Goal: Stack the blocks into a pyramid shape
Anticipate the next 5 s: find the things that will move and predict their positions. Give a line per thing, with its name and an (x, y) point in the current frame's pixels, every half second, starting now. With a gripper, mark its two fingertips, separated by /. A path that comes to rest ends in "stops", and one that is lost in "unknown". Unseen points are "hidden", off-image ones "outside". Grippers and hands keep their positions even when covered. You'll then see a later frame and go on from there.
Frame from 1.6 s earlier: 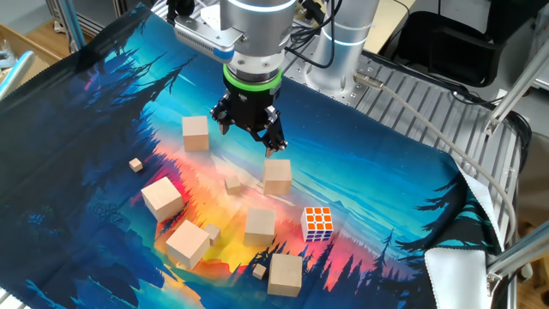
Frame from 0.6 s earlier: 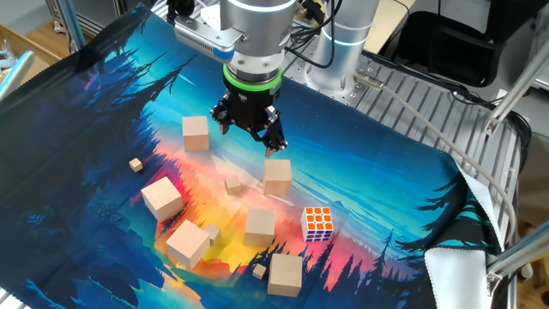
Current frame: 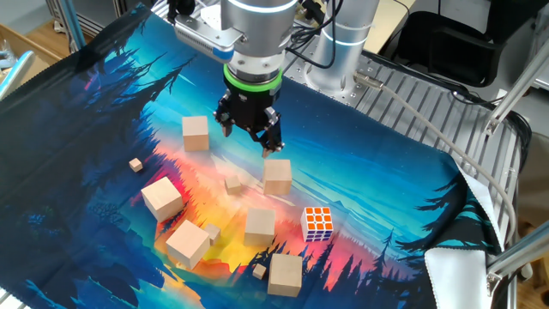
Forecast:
gripper: (267, 154)/(228, 130) (253, 152)/(241, 140) (246, 148)/(246, 147) (242, 158)/(236, 151) (232, 164)/(221, 150) (219, 169)/(208, 155) (206, 172)/(197, 157) (192, 170)/(189, 154) (178, 172)/(182, 156) (161, 184)/(175, 162) (149, 192)/(171, 168)

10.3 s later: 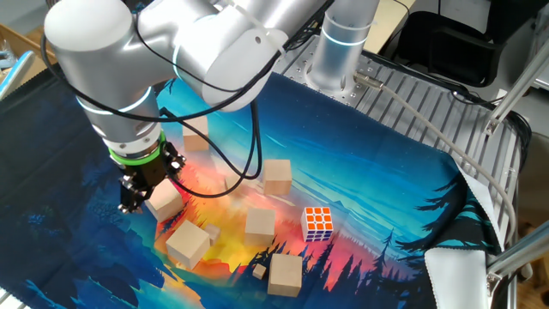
large wooden cube: (162, 199) (162, 199) (162, 199) (163, 200) (165, 203) (166, 206) (166, 207) stops
gripper: (141, 208)/(176, 177) (143, 209)/(178, 178) (145, 210)/(178, 180) (150, 208)/(173, 186) (154, 209)/(174, 190) (156, 212)/(176, 193) (154, 216)/(173, 197) (157, 219)/(176, 199) stops

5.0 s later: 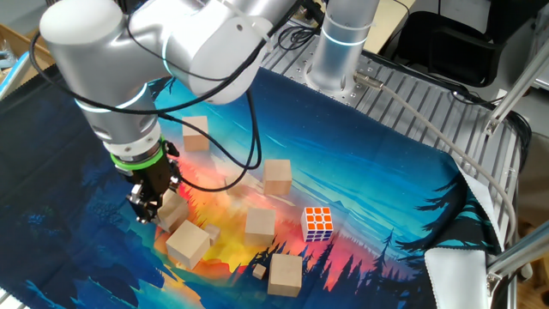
large wooden cube: (168, 210) (167, 212) (169, 215) (163, 222) (163, 227) (162, 228) stops
gripper: (159, 219)/(175, 197) (158, 221)/(173, 198) (159, 224)/(175, 202) (156, 228)/(172, 206) (155, 236)/(171, 213) (153, 238)/(169, 216) stops

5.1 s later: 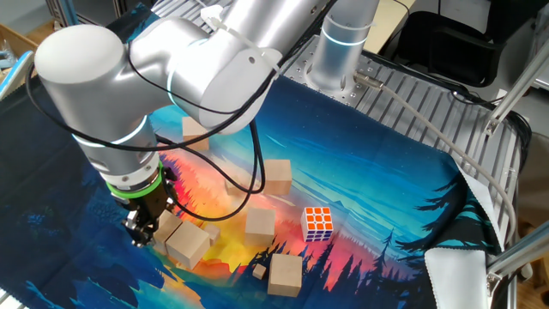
gripper: (154, 240)/(170, 217) (157, 239)/(173, 216) (156, 241)/(173, 218) (155, 241)/(173, 218) (150, 246)/(178, 209) (160, 244)/(184, 211) (159, 245)/(181, 211) (181, 241)/(198, 206) (196, 240)/(204, 213) (219, 244)/(226, 216) (232, 242)/(237, 215)

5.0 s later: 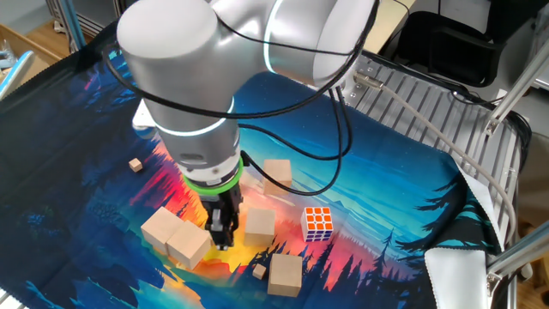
gripper: (232, 242)/(237, 215) (235, 242)/(238, 214) (236, 243)/(235, 214) (238, 242)/(234, 214) (243, 244)/(238, 217) (262, 260)/(260, 231) (272, 277)/(271, 247) (279, 282)/(279, 252) (283, 282)/(284, 251) (287, 286)/(288, 246) (287, 291)/(288, 251)

